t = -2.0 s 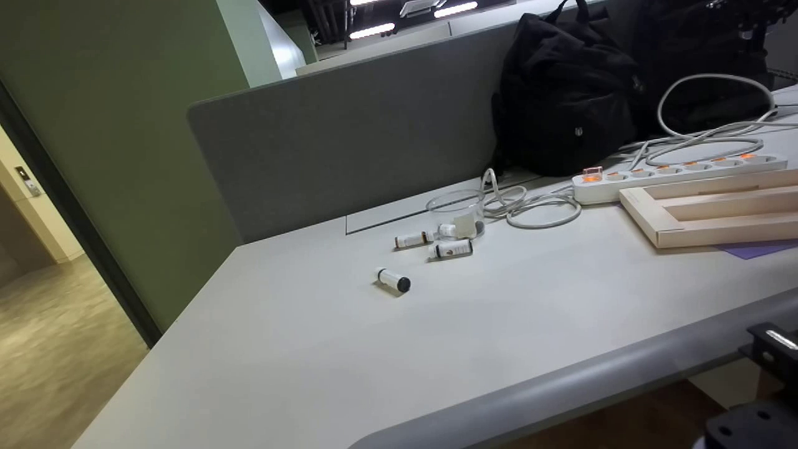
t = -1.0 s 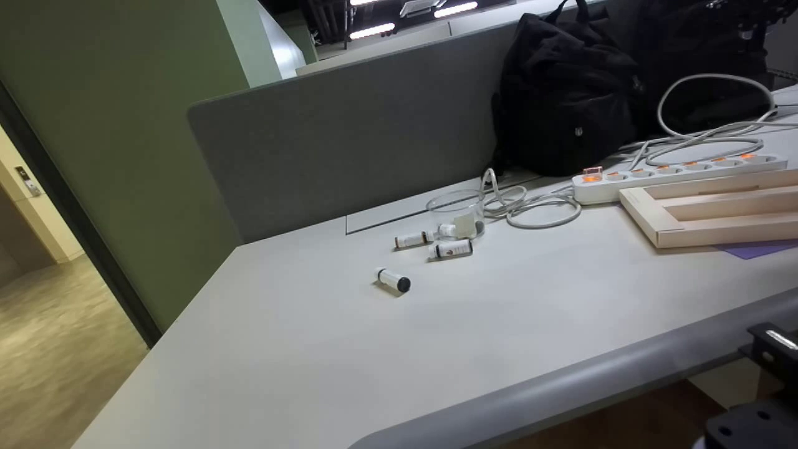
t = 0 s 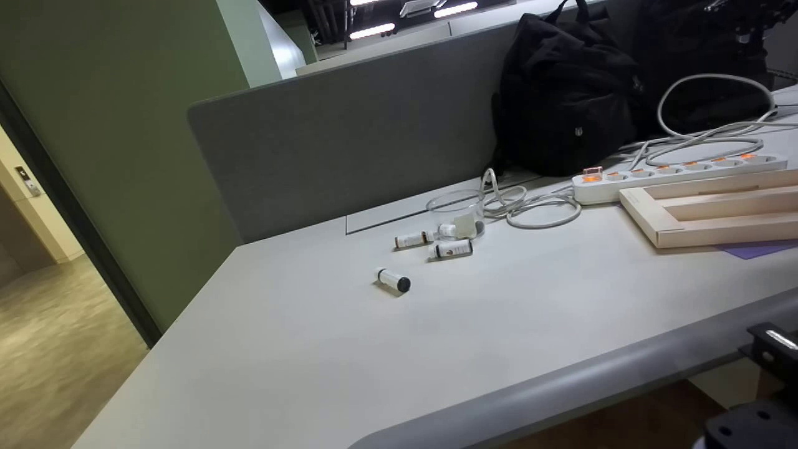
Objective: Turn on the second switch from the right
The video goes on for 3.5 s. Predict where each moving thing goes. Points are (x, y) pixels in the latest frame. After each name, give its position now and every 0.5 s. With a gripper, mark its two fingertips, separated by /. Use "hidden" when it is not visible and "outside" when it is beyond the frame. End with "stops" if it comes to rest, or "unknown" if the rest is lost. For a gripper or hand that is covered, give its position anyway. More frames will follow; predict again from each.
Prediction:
robot gripper: (739, 42)/(746, 42) (731, 77)/(738, 78) (723, 112)/(730, 113) (717, 141)/(725, 142) (719, 148)/(726, 148) (720, 154)/(727, 155) (718, 142)/(731, 143) (712, 101)/(737, 103)

